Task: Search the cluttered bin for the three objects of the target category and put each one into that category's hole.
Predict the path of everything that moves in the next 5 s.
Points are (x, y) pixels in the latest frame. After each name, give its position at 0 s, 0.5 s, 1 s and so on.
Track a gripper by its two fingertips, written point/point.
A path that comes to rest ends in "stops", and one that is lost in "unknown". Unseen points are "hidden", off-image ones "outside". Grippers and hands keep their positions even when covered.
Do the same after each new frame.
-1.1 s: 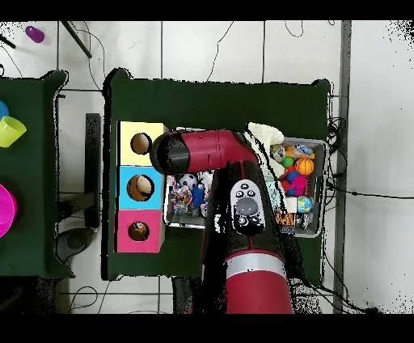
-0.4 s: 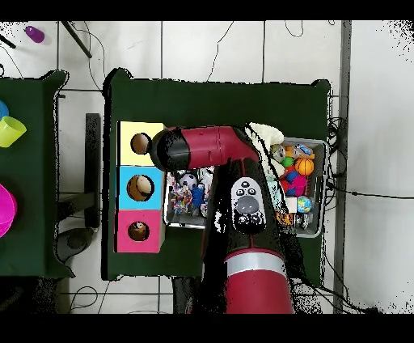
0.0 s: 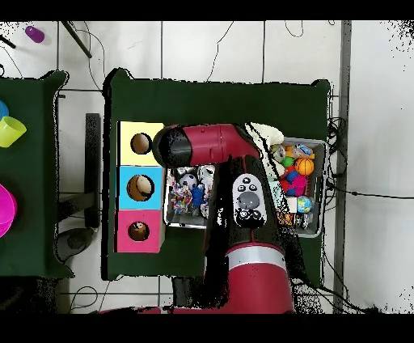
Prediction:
gripper: (189, 133)/(202, 131) (196, 134)/(208, 133) (197, 135)/(210, 134) (197, 131)/(210, 130) (197, 131)/(209, 130) (192, 134)/(204, 132) (187, 136)/(200, 134) (188, 139)/(200, 138) (190, 139)/(202, 138) stops

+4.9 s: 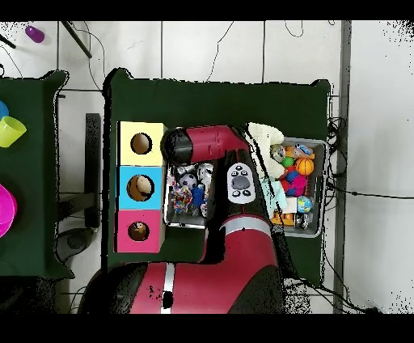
gripper: (191, 139)/(202, 137) (194, 137)/(199, 137) (194, 135)/(199, 135) (195, 128)/(201, 128) (198, 120)/(204, 120) (218, 132)/(224, 133) (248, 152)/(254, 153) (257, 166)/(263, 167) (254, 169)/(261, 170) (249, 168)/(262, 169) (235, 166)/(248, 166)

